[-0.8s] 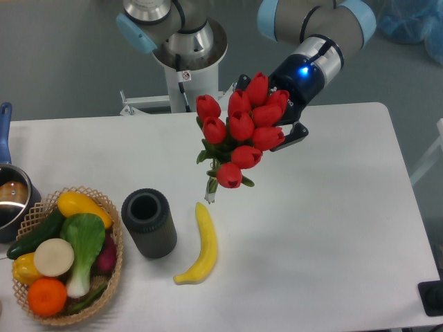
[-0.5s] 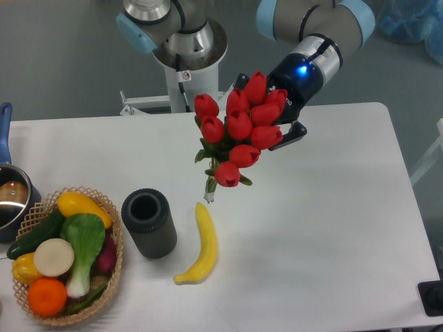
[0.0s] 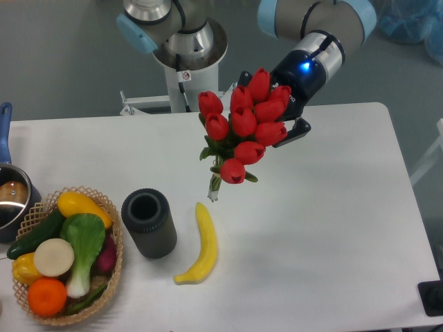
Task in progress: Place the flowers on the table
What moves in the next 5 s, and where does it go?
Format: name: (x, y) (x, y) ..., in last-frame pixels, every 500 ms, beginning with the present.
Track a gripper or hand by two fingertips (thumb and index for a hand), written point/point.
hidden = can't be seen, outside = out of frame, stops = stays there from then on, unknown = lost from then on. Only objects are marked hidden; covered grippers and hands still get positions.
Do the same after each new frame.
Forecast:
red tulip bouquet: (239, 131) (243, 140) (244, 168) (250, 185) (257, 194) (261, 199) (259, 203) (257, 205) (255, 208) (253, 209) (249, 205)
human hand: outside outside (142, 331)/(152, 326) (160, 331)/(170, 323) (163, 331)/(173, 320) (147, 331)/(155, 318) (132, 331)/(138, 319) (137, 331)/(145, 318) (145, 331)/(154, 317) (151, 331)/(161, 317) (145, 331)/(155, 316)
gripper: (248, 153)/(228, 137) (249, 163)/(229, 148) (256, 178)/(236, 168) (257, 200)/(240, 192) (276, 194)/(259, 187) (279, 201)/(263, 193) (276, 204)/(259, 195) (272, 207)/(256, 198) (282, 209)/(250, 192) (293, 208)/(259, 190) (316, 191)/(279, 177)

